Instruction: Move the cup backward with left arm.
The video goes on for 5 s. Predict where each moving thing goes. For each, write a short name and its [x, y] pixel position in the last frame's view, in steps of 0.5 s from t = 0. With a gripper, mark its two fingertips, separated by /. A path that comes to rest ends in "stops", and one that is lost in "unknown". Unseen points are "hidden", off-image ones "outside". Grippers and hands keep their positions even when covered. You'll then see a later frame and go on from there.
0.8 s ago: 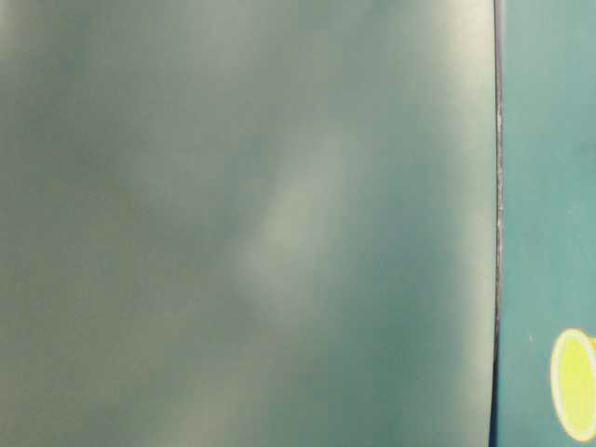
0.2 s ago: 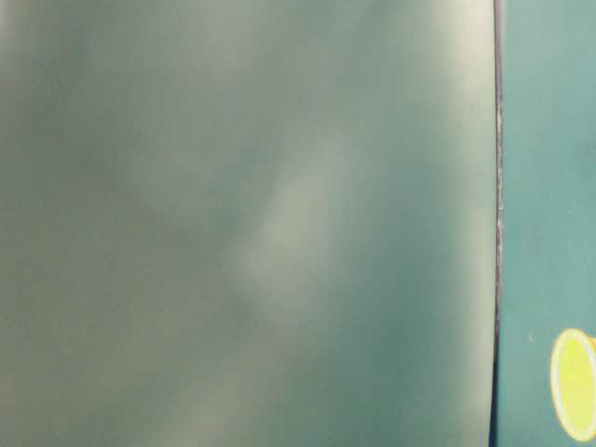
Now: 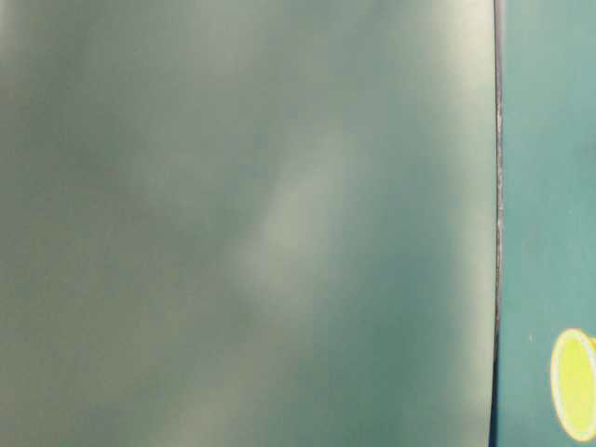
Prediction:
yellow plastic cup: [587, 386] [587, 386] [587, 386] [587, 386] [587, 379] [587, 372] [581, 361] [565, 348] [545, 334] [519, 328] [494, 327]
black robot gripper: outside outside outside [579, 430]/[594, 445] [585, 397]/[594, 432] [587, 372]/[594, 422] [581, 357]/[594, 396] [558, 343]/[585, 359] [531, 330]/[568, 324] [513, 319]/[534, 314] [494, 316]/[505, 312]

